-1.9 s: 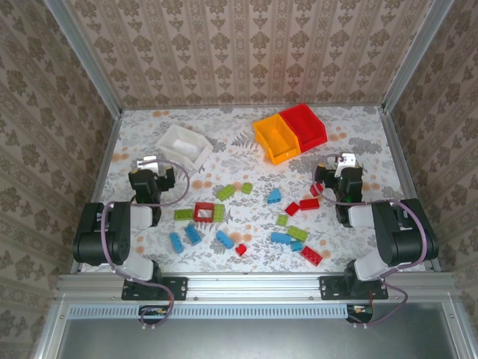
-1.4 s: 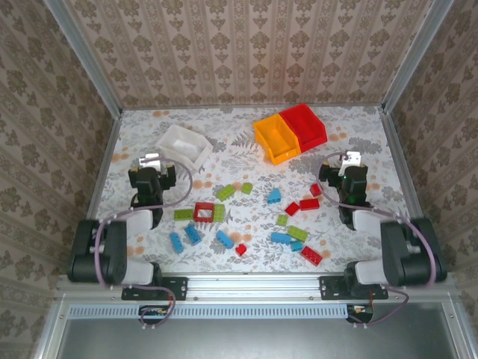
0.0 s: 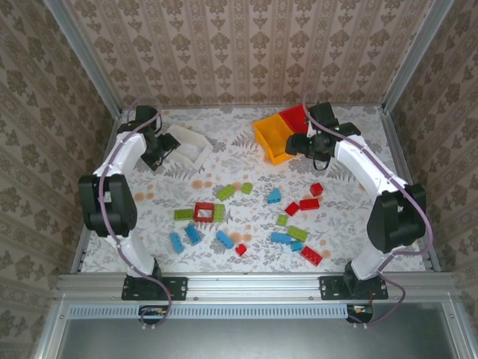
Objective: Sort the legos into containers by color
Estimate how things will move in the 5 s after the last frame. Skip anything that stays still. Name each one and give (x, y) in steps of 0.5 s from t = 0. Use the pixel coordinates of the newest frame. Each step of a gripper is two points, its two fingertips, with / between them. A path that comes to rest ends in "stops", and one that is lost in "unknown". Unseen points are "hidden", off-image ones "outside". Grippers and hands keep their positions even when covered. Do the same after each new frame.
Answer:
white bin: (184, 148) (188, 150) (192, 153) (202, 153) (214, 152) (223, 152) stops
yellow bin: (276, 139) (276, 139) (276, 139) (276, 139) (271, 147) (266, 153) stops
red bin: (304, 128) (304, 128) (304, 128) (304, 128) (302, 142) (300, 153) stops
red square brick: (292, 209) (292, 209) (292, 209) (292, 209) (292, 209) (292, 209) (292, 209) (292, 209) (292, 209) (292, 209) (311, 224)
robot's left gripper: (160, 164)/(175, 150) (172, 159)/(179, 151) (177, 159)/(180, 157) (187, 157)/(191, 155) (198, 154)/(201, 153) (208, 153)/(212, 153) (206, 154)/(215, 152) (200, 145)/(214, 142) (203, 167)/(218, 164) (204, 194)/(220, 192) (206, 194)/(222, 192)
robot's right gripper: (290, 150)/(310, 154) (291, 134)/(309, 138) (290, 131)/(306, 134) (287, 133)/(297, 134) (284, 147)/(289, 147) (280, 154)/(284, 155) (275, 154)/(285, 156) (278, 151)/(294, 154) (268, 192)/(288, 191) (265, 202)/(285, 201) (268, 200)/(280, 199)

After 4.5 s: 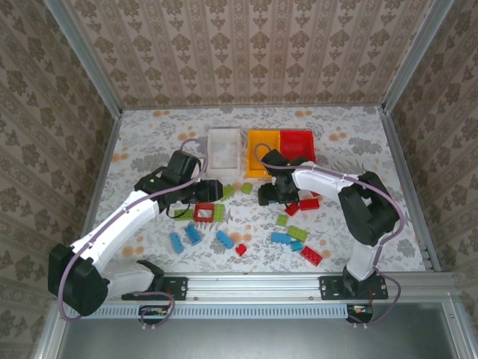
blue sloped brick: (274, 196) hidden hidden (297, 162) hidden (298, 162) stops
red square brick: (292, 209) (311, 224) stops
robot's left gripper: (204, 194)/(220, 192) (206, 194)/(222, 192) (221, 173)/(237, 172) (245, 163)/(260, 164) (223, 171)/(239, 170) (190, 205)/(199, 205) (189, 207)/(197, 207) (194, 205)/(198, 205) (193, 205)/(200, 205) (193, 205)/(200, 205) (196, 209)/(197, 209)
robot's right gripper: (265, 202)/(285, 201) (268, 200)/(280, 199) (288, 167)/(300, 169) (289, 161)/(304, 165) (281, 157)/(297, 160) (237, 207)/(249, 201) (235, 208)/(248, 201) stops

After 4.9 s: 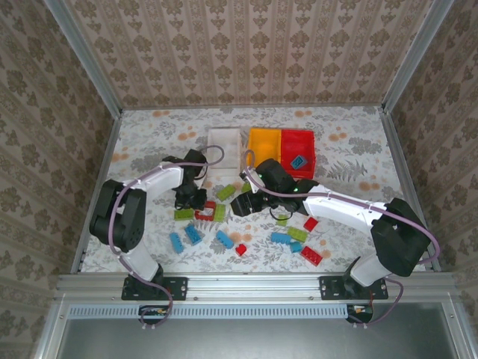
red window frame brick: (205, 210) (215, 180) (223, 157) (224, 159) stops
small green square brick: (282, 220) (282, 220) (282, 220) (282, 220) (282, 220) (282, 220) (279, 214) (267, 187) (264, 173) (261, 162) (261, 162)
robot's left gripper: (195, 209)/(199, 209) (200, 183)/(200, 183) (216, 155)/(216, 155) (217, 159)/(219, 159) (211, 154)/(223, 154) (223, 188)/(237, 190) (224, 192)/(237, 196) (221, 179)/(236, 181) (226, 164)/(241, 167) (222, 175)/(236, 178) (236, 233)/(246, 245)
robot's right gripper: (232, 207)/(245, 201) (241, 184)/(255, 179) (250, 160)/(265, 158) (253, 163)/(268, 162) (261, 181)/(276, 179) (276, 214)/(295, 215) (277, 218)/(289, 222) (265, 185)/(273, 186) (259, 160)/(269, 161) (255, 157)/(269, 158) (268, 194)/(286, 192)

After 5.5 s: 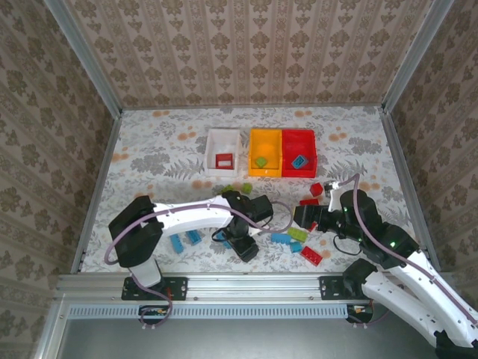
tiny red brick: hidden (240, 250) (236, 225) (226, 182) (219, 146) (222, 146) (222, 146) (222, 146) (222, 146) (222, 146) hidden
long blue brick: (281, 238) (281, 238) (281, 238) (281, 238) (281, 238) (281, 238) (281, 238) (281, 238) (281, 238) (281, 232) (290, 189)
robot's left gripper: (235, 244)/(246, 257) (239, 244)/(247, 254) (240, 239)/(243, 243) (220, 167)/(224, 168) (216, 138)/(220, 138) (217, 143)/(229, 143) (214, 160)/(228, 159) (197, 205)/(211, 203) (199, 218)/(211, 214) (203, 214)/(214, 210) (222, 192)/(235, 190)
robot's right gripper: (294, 210)/(312, 210) (294, 213)/(312, 214) (294, 213)/(312, 214) (276, 189)/(295, 191) (251, 158)/(269, 159) (256, 160)/(274, 162) (260, 219)/(279, 212) (267, 241)/(284, 228) (271, 241)/(282, 230) (276, 240)/(281, 235) (285, 176)/(291, 175)

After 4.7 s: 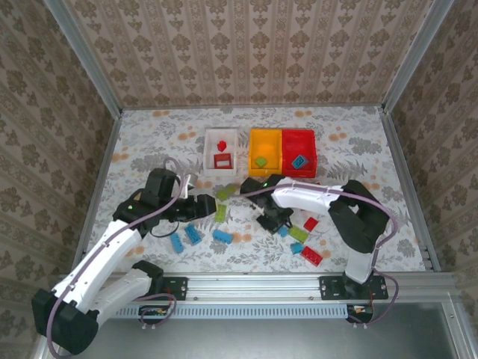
long blue brick: (280, 229) (297, 163) (294, 163) stops
small green square brick: hidden (246, 188) (246, 188) (246, 188) hidden hidden hidden hidden hidden hidden (267, 164)
robot's left gripper: (205, 210)/(217, 207) (243, 173)/(257, 174) (266, 165)/(281, 170) (253, 169)/(269, 174) (233, 180)/(249, 185) (237, 184)/(252, 190) (242, 189)/(250, 193) (249, 174)/(255, 177) (263, 154)/(270, 156) (260, 157)/(272, 159) (243, 165)/(256, 167)
robot's right gripper: (275, 228)/(280, 224) (292, 159)/(298, 160) (290, 152)/(298, 154) (290, 140)/(302, 144) (280, 178)/(294, 180) (282, 188)/(296, 192) (282, 190)/(295, 194) (286, 183)/(299, 187) (290, 178)/(304, 182) (294, 183)/(309, 187) (283, 229)/(299, 227)

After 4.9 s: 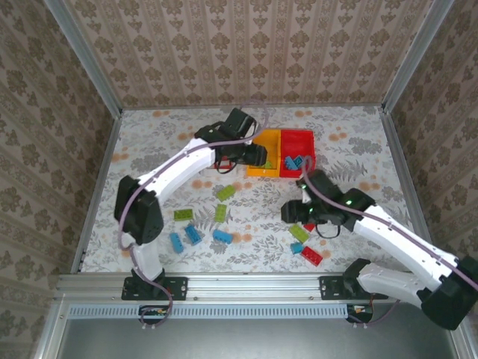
small teal brick: (297, 248) (297, 248) (297, 248) (297, 248) (297, 248) hidden (296, 150) (289, 151) hidden hidden (288, 151)
robot's left gripper: (250, 158)/(262, 159) (225, 199)/(238, 202) (223, 205)/(235, 208) (223, 205)/(236, 207) (223, 204)/(236, 206) (235, 177)/(248, 179) (252, 158)/(265, 161) (256, 163)/(269, 168) (287, 179)/(302, 187) (298, 185)/(318, 187) (306, 190)/(327, 188)
robot's right gripper: (285, 214)/(300, 215) (288, 247)/(306, 244) (289, 248)/(305, 245) (290, 248)/(301, 246) (290, 249)/(299, 247) (294, 178)/(303, 179) (293, 148)/(301, 150) (289, 142)/(302, 146) (321, 157)/(337, 164) (337, 176)/(356, 185) (338, 180)/(358, 189)

